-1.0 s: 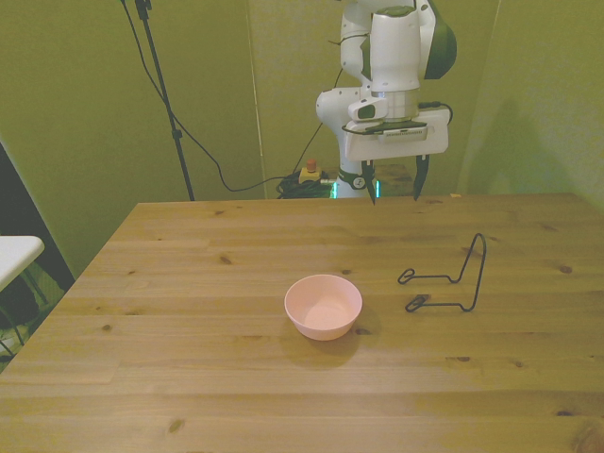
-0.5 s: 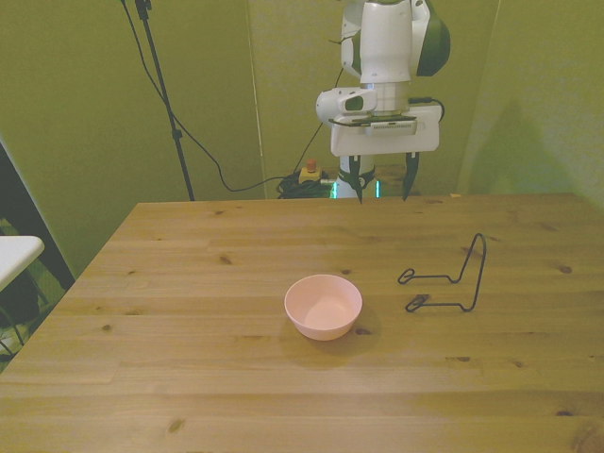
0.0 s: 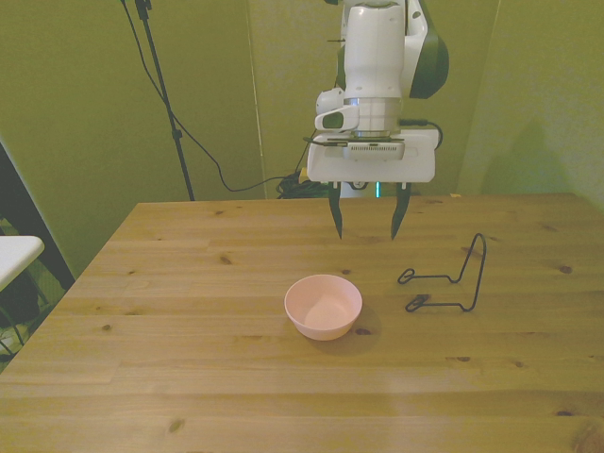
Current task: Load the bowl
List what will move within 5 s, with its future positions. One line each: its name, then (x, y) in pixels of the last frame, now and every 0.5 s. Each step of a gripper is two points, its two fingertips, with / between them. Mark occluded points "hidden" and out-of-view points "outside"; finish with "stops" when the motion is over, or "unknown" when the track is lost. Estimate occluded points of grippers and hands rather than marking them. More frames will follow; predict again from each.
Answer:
pink bowl: (323, 307) (323, 307) (323, 307) (323, 307) (323, 307) (324, 304) (368, 253) (397, 251) (429, 241) (440, 242) (449, 252)
robot gripper: (341, 240)/(393, 240) (343, 286)/(398, 291) (344, 298)/(386, 302) (345, 309)/(374, 313) (345, 321)/(362, 324) (351, 312)/(361, 319) (392, 238)/(405, 247) (414, 233)/(430, 240) (441, 217)/(459, 222) (450, 218)/(468, 221) (456, 227)/(475, 230)

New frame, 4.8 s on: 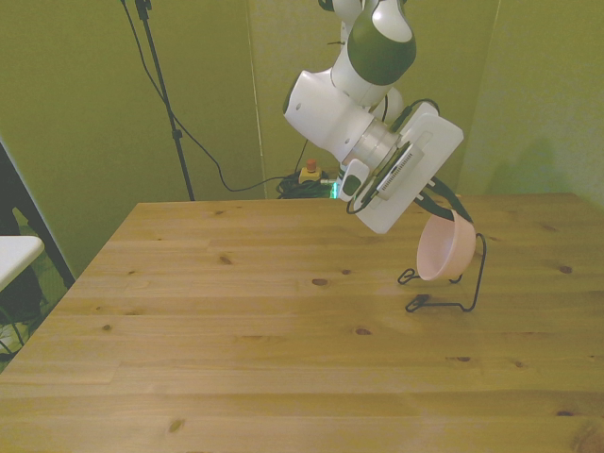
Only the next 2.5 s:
pink bowl: (446, 245) (453, 261) (452, 268) stops
robot gripper: (454, 221)/(473, 224) (460, 237)/(478, 239) (460, 244)/(478, 246) (433, 243)/(460, 233) (407, 242)/(442, 221) (386, 241)/(428, 210)

